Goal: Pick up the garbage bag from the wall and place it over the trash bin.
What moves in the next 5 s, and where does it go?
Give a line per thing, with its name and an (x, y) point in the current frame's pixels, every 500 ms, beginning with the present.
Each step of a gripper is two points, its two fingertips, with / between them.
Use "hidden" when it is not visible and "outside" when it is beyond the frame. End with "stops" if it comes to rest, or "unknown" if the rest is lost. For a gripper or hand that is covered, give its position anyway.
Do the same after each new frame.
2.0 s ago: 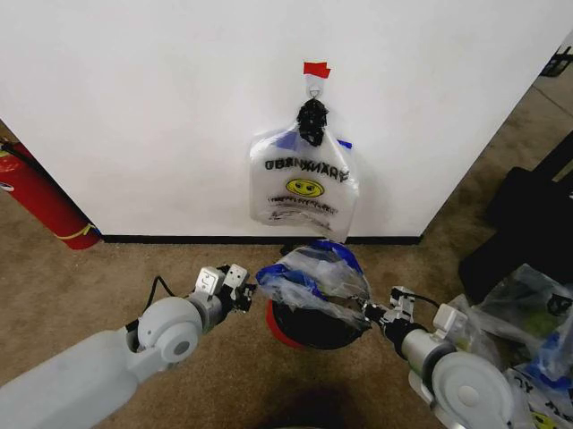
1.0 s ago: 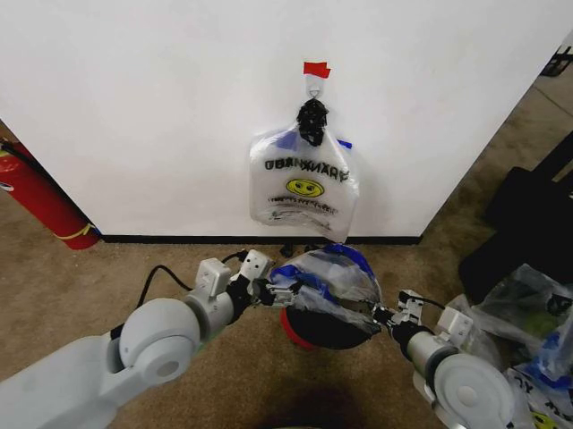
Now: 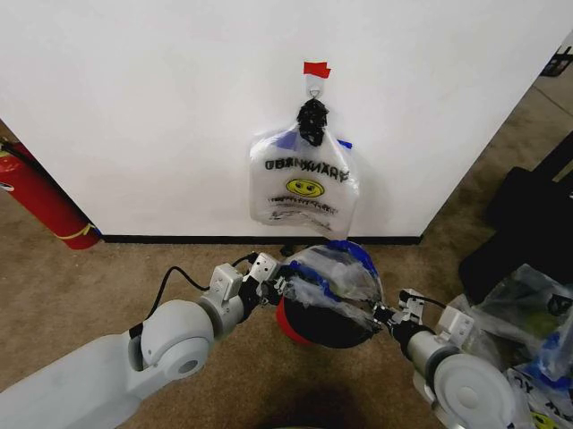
clear plastic bag with blue handles: (332, 285) (323, 286) (323, 282) (323, 284) (324, 288) (327, 293) (329, 301) (328, 307) (327, 311) stops
red and black trash bin: (326, 306) (329, 299) (326, 292) (323, 292) (324, 294) (329, 294) (332, 300) (331, 304) (329, 308) stops
robot's left gripper: (295, 271)/(296, 271) (300, 283)/(300, 283) (297, 332)/(297, 332) (292, 323)/(293, 323) (287, 331)/(294, 339) (261, 312)/(286, 337) (257, 269)/(291, 294) (289, 236)/(322, 264) (309, 242)/(334, 266) (320, 246)/(328, 255) (326, 250)/(327, 250)
robot's right gripper: (370, 299)/(370, 299) (369, 295)/(368, 295) (372, 283)/(372, 283) (367, 285)/(367, 285) (367, 290)/(367, 290) (371, 289)/(371, 289) (375, 288)/(375, 288) (370, 288)/(370, 288) (367, 291)/(367, 291) stops

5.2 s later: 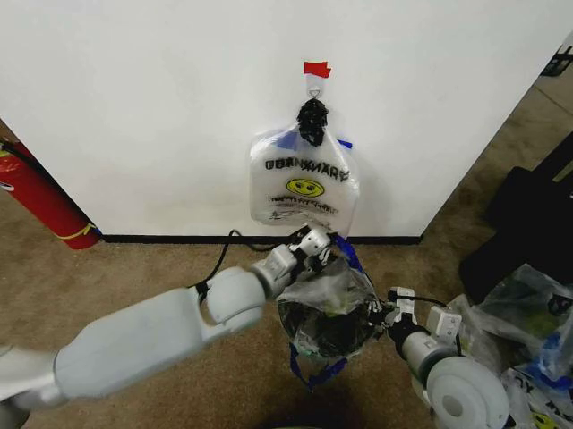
clear plastic bag with blue handles: (327, 310) (322, 310) (321, 310) (311, 312) (306, 316) (307, 316) (309, 312) (307, 316) (306, 313) (324, 298) (336, 289)
red and black trash bin: (327, 313) (320, 321) (320, 324) (311, 325) (306, 327) (307, 324) (309, 319) (307, 320) (305, 321) (322, 305) (334, 293)
robot's left gripper: (335, 237)/(335, 237) (342, 235)/(342, 235) (357, 233)/(357, 233) (343, 228)/(344, 228) (329, 241)/(329, 241) (330, 241)/(332, 244) (328, 221)/(346, 233) (303, 228)/(327, 254) (307, 203)/(329, 231) (315, 215)/(342, 238) (314, 251)/(342, 274)
robot's right gripper: (366, 294)/(366, 294) (358, 294)/(358, 294) (357, 298)/(357, 298) (350, 299)/(350, 299) (344, 295)/(344, 295) (345, 291)/(345, 291) (345, 287)/(344, 288) (343, 289)/(343, 289) (344, 291)/(344, 291) (359, 281)/(359, 281) (375, 277)/(375, 277)

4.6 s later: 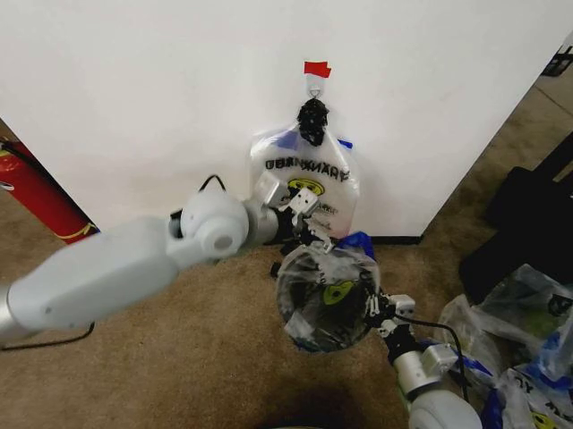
red and black trash bin: (326, 301) (336, 291) (335, 293) (333, 295) (327, 295) (324, 296) (324, 295) (328, 292) (331, 290) (326, 294) (324, 297)
robot's left gripper: (313, 214)/(341, 237) (315, 260)/(341, 280) (322, 274)/(329, 279) (319, 274)/(320, 274) (329, 283)/(329, 283) (341, 290)/(341, 291) (338, 295)/(338, 296) (340, 292)/(340, 292) (363, 266)/(363, 266) (347, 277)/(347, 277) (343, 278)/(343, 278)
robot's right gripper: (364, 279)/(364, 279) (376, 274)/(376, 274) (377, 274)/(377, 274) (374, 275)/(374, 275) (369, 276)/(369, 276) (366, 278)/(366, 278) (364, 278)/(364, 278) (376, 273)/(376, 273) (374, 274)/(374, 274) (373, 272)/(373, 272) (368, 274)/(368, 274)

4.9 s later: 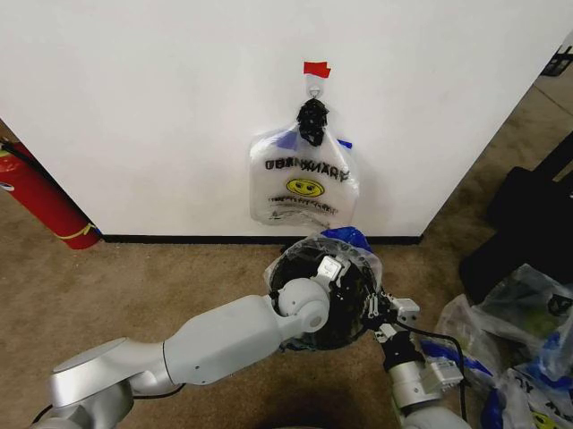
clear plastic bag with blue handles: (325, 290) (327, 289) (330, 288) (331, 290) (325, 298) (311, 308) (305, 317) (304, 323) (305, 323) stops
red and black trash bin: (323, 297) (325, 297) (328, 295) (331, 292) (327, 296) (313, 305) (307, 314) (305, 319) stops
robot's left gripper: (344, 277)/(344, 277) (343, 287)/(343, 287) (349, 310)/(349, 310) (352, 293)/(353, 293) (306, 249)/(320, 254) (180, 245)/(215, 243) (127, 266)/(170, 262) (142, 268)/(183, 262) (141, 268)/(182, 261) (153, 270)/(195, 265) (235, 269)/(274, 284)
robot's right gripper: (368, 274)/(367, 274) (368, 274)/(368, 274) (371, 274)/(371, 274) (377, 275)/(377, 275) (372, 286)/(372, 286) (354, 291)/(353, 291) (344, 297)/(344, 297) (344, 299)/(343, 299) (351, 300)/(337, 297) (361, 306)/(334, 299) (372, 305)/(345, 296)

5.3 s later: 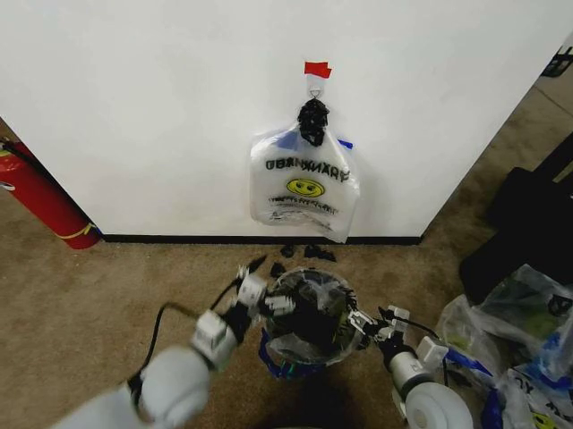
robot's left gripper: (267, 256)/(300, 279) (305, 264)/(330, 293) (313, 269)/(332, 300) (319, 267)/(340, 296) (328, 264)/(348, 293) (333, 262)/(354, 291) (329, 260)/(351, 289) (303, 246)/(330, 270) (233, 228)/(267, 235) (145, 241)/(186, 239) (135, 263)/(182, 260)
robot's right gripper: (378, 307)/(350, 299) (376, 307)/(348, 300) (376, 306)/(347, 299) (376, 307)/(347, 301) (375, 309)/(346, 304) (374, 303)/(343, 303) (373, 299)/(342, 304) (377, 300)/(345, 304) (418, 284)/(380, 281) (456, 279)/(407, 278) (454, 277)/(402, 279)

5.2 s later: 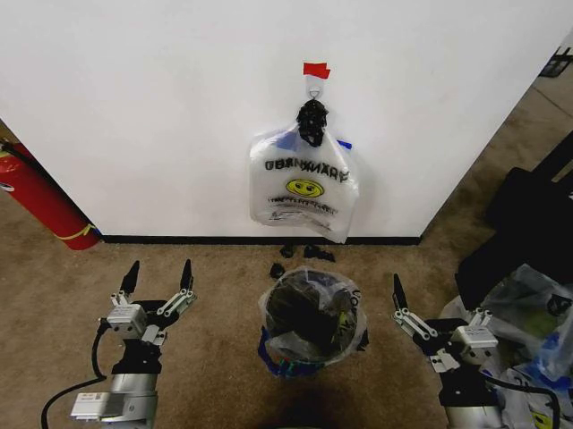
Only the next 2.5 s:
robot's left gripper: (139, 263)/(186, 260) (142, 264)/(190, 261) (150, 264)/(198, 262) (153, 267)/(201, 265) stops

